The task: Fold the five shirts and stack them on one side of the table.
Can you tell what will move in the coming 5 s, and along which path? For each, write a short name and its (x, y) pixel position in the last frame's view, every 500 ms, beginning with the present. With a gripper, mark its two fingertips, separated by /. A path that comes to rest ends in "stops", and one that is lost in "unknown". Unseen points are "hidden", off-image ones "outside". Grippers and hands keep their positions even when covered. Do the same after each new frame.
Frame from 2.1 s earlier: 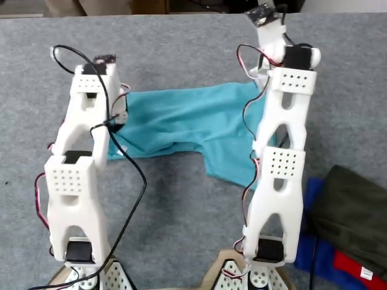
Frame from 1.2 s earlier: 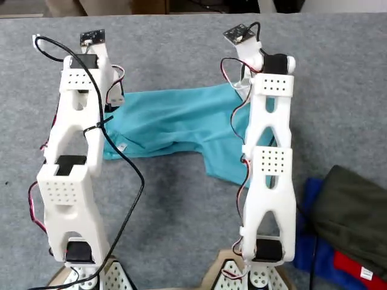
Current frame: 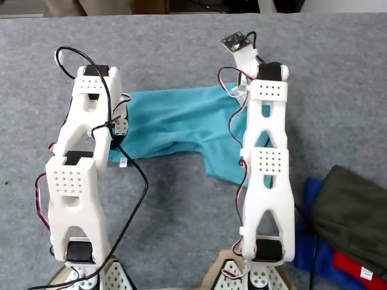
left gripper: (112, 150)/(118, 149) (112, 136)/(117, 134) (111, 121)/(117, 119) (111, 109)/(117, 108) (112, 102)/(118, 101) (114, 106)/(121, 104) (114, 116)/(121, 114) (107, 133)/(113, 131) (101, 133)/(108, 130) (96, 133)/(103, 130) (95, 133)/(102, 130)
right gripper: (252, 110)/(247, 112) (261, 102)/(256, 104) (270, 93)/(265, 96) (275, 96)/(270, 98) (274, 114)/(269, 116) (276, 112)/(271, 114) (274, 114)/(269, 116) (259, 149)/(253, 154) (249, 168)/(244, 176) (239, 187)/(235, 199) (240, 183)/(236, 196)

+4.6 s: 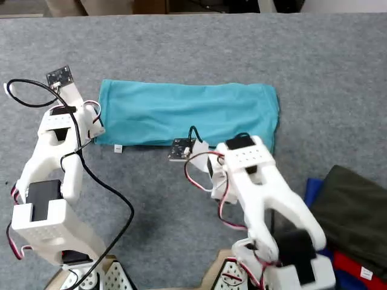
teal shirt: (195, 122) (195, 122) (195, 122) (195, 122) (195, 122) (195, 122) (193, 120) (192, 118) (190, 116) (187, 112) (186, 110)
right gripper: (237, 191)/(233, 204) (240, 181)/(237, 194) (243, 170)/(239, 184) (243, 161)/(239, 169) (244, 166)/(239, 178) (238, 175)/(234, 187) (240, 162)/(236, 172) (241, 149)/(238, 156) (241, 133)/(238, 138) (240, 109)/(237, 114) (244, 99)/(241, 105)

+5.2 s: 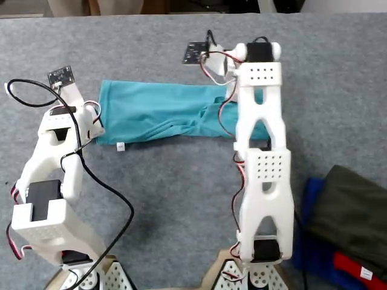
teal shirt: (186, 111) (186, 111) (186, 111) (186, 111) (186, 111) (186, 111) (186, 111) (186, 111) (182, 110) (175, 110) (168, 110)
left gripper: (95, 133)/(102, 130) (95, 133)/(102, 130) (95, 133)/(102, 130) (95, 133)/(102, 130) (95, 133)/(102, 130) (82, 123)/(96, 116) (83, 115)/(103, 106) (96, 113)/(111, 108) (108, 106)/(118, 103) (121, 95)/(128, 93) (134, 84)/(139, 83)
right gripper: (246, 97)/(242, 103) (254, 108)/(249, 117) (249, 105)/(244, 113) (233, 101)/(229, 108) (221, 103)/(217, 110) (242, 89)/(237, 95) (270, 84)/(265, 88) (282, 85)/(275, 89) (289, 85)/(283, 88) (299, 84)/(293, 87) (308, 83)/(302, 86)

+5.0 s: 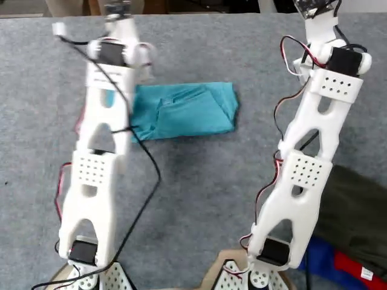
teal shirt: (168, 110) (186, 109) (193, 109) (193, 109) (192, 110) (192, 110) (193, 110) (195, 109) (197, 111) stops
left gripper: (134, 84)/(139, 83) (193, 93)/(198, 93) (219, 103)/(225, 103) (184, 98)/(192, 95) (135, 88)/(145, 83) (123, 87)/(132, 81) stops
right gripper: (308, 83)/(302, 86) (329, 83)/(323, 85) (333, 83)/(327, 85) (284, 85)/(277, 88) (222, 87)/(215, 91) (196, 101)/(190, 106) (207, 109)/(202, 113) (237, 117)/(232, 121) (236, 113)/(230, 117) (219, 105)/(214, 110) (219, 113)/(213, 117)

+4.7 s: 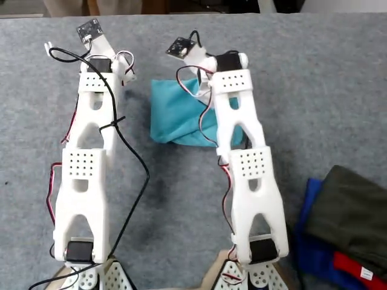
teal shirt: (197, 112) (197, 112) (197, 112) (197, 112) (197, 112) (197, 112) (197, 112) (197, 112) (196, 112) (196, 112) (202, 101)
left gripper: (123, 87)/(132, 81) (123, 87)/(132, 81) (123, 87)/(132, 81) (125, 87)/(135, 81) (131, 87)/(140, 81) (136, 86)/(146, 81) (154, 89)/(172, 79) (157, 97)/(171, 88) (161, 93)/(170, 87) (164, 89)/(170, 85) (168, 80)/(172, 77)
right gripper: (214, 105)/(209, 109) (222, 118)/(217, 122) (230, 131)/(224, 136) (236, 136)/(231, 140) (240, 127)/(235, 131) (244, 117)/(239, 121) (246, 108)/(240, 111) (235, 121)/(223, 123) (233, 120)/(224, 122) (231, 119)/(224, 121) (240, 108)/(234, 109)

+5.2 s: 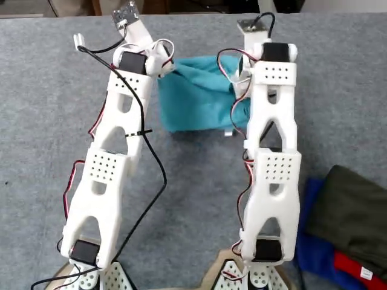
teal shirt: (207, 94) (207, 109) (237, 100) (302, 142) (361, 190) (360, 208) (357, 213) stops
left gripper: (169, 74)/(174, 71) (168, 89)/(173, 86) (201, 77)/(206, 74) (271, 107)/(276, 105) (337, 146)/(342, 145) (349, 168)/(356, 169) (340, 165)/(355, 166) (301, 143)/(312, 144) (281, 135)/(290, 136) (274, 137)/(283, 138) (268, 138)/(276, 139)
right gripper: (246, 100)/(241, 101) (242, 111)/(238, 112) (281, 118)/(275, 119) outside outside outside outside outside outside outside outside

